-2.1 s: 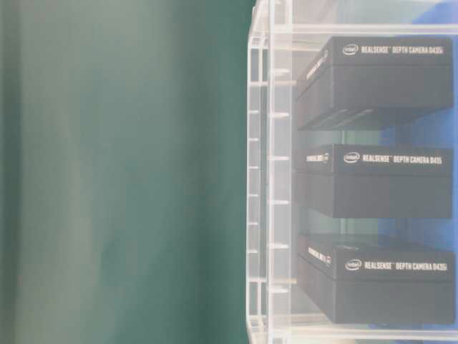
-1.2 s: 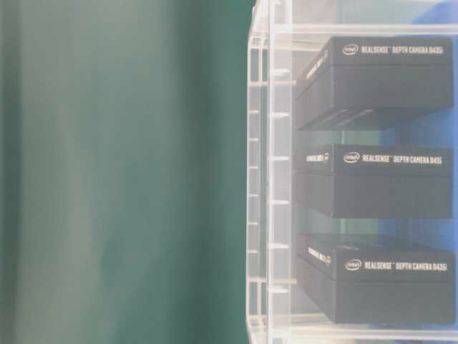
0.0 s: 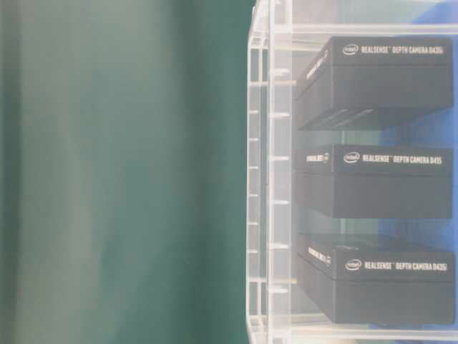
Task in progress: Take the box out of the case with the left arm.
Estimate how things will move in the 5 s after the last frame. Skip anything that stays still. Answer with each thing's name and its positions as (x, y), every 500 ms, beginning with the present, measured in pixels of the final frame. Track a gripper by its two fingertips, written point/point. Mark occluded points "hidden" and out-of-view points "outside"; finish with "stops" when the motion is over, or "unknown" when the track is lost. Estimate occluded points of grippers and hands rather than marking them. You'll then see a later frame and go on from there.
black robot gripper: outside outside outside outside outside outside outside (162, 343)/(172, 343) (178, 235)/(190, 294) (195, 165)/(205, 237) (200, 131)/(210, 204)

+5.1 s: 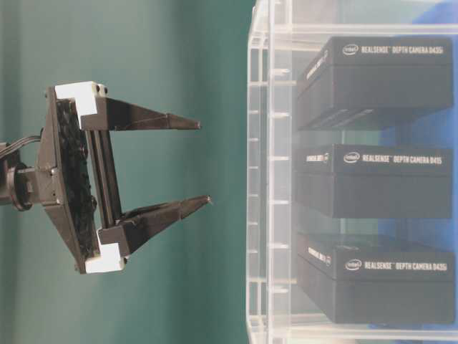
black RealSense D415 box: (376, 181) (376, 181) (376, 181) (376, 181) (376, 181) (376, 181) (376, 182) (376, 184) (376, 183) (376, 183) (343, 187)
black robot gripper: (200, 125)/(210, 199) (200, 122)/(210, 195) (200, 121)/(210, 194) (219, 125)/(228, 198) (270, 134)/(276, 206) (320, 143)/(325, 214) (336, 143)/(340, 216) (348, 144)/(351, 219) (360, 144)/(359, 218) (362, 146)/(358, 214) (332, 150)/(331, 218)

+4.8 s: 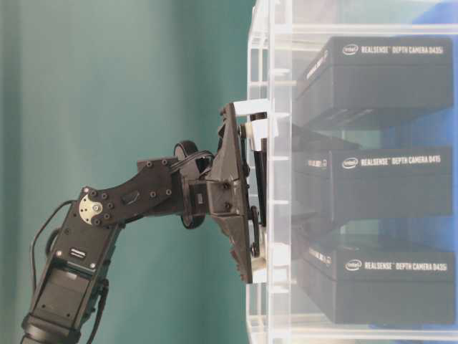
black RealSense D415 box: (376, 183) (301, 192) (179, 187) (148, 190) (147, 189) (146, 189) (145, 188) (131, 178) (109, 195) (92, 220) (202, 282)
black robot gripper: (361, 146)/(357, 214) (295, 154)/(297, 223) (179, 151)/(181, 221) (152, 153)/(153, 224) (151, 153)/(152, 224) (150, 152)/(152, 224) (149, 151)/(151, 224) (129, 131)/(142, 223) (97, 129)/(118, 261) (51, 140)/(76, 304) (205, 189)/(209, 343)

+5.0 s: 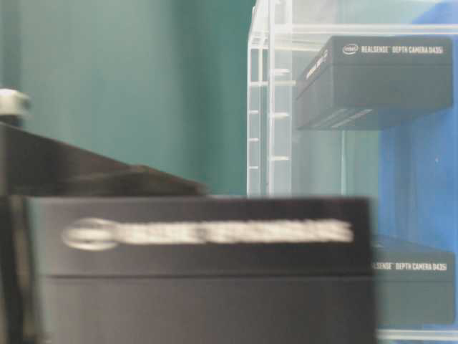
black RealSense D415 box: (204, 283) (390, 279) (433, 262) (434, 252) (433, 229) stops
black robot gripper: (208, 190)/(211, 343) (401, 190)/(394, 343) (457, 188)/(457, 337) (457, 179)/(457, 330) (457, 165)/(457, 326) (382, 216)/(383, 332) (306, 268)/(308, 338) (230, 319)/(233, 343) outside outside outside

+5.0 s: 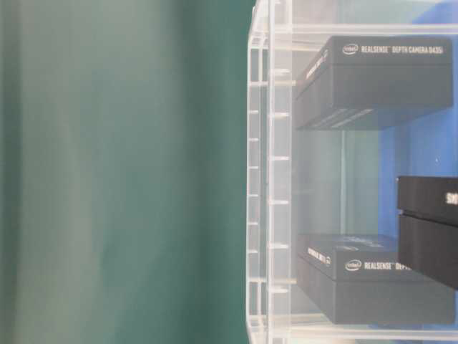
black robot gripper: outside outside outside (199, 311)/(206, 343) (200, 283)/(207, 327) (202, 233)/(208, 297) (204, 217)/(209, 289) (213, 221)/(217, 293) (225, 224)/(229, 296) (238, 227)/(241, 299) (298, 232)/(299, 306)

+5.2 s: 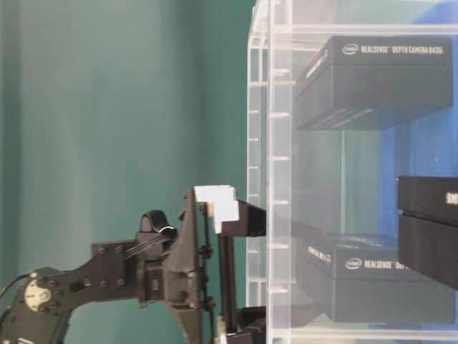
black RealSense D435i box: (377, 277) (377, 277) (377, 276) (375, 276) (365, 277) (260, 277) (202, 279) (146, 280) (112, 282) stops
black robot gripper: (324, 234)/(324, 310) (339, 234)/(338, 310) (338, 235)/(336, 309) (336, 236)/(334, 307) (326, 236)/(323, 309) (222, 236)/(224, 311) (169, 241)/(173, 316) (117, 245)/(123, 321) (87, 248)/(93, 324) stops

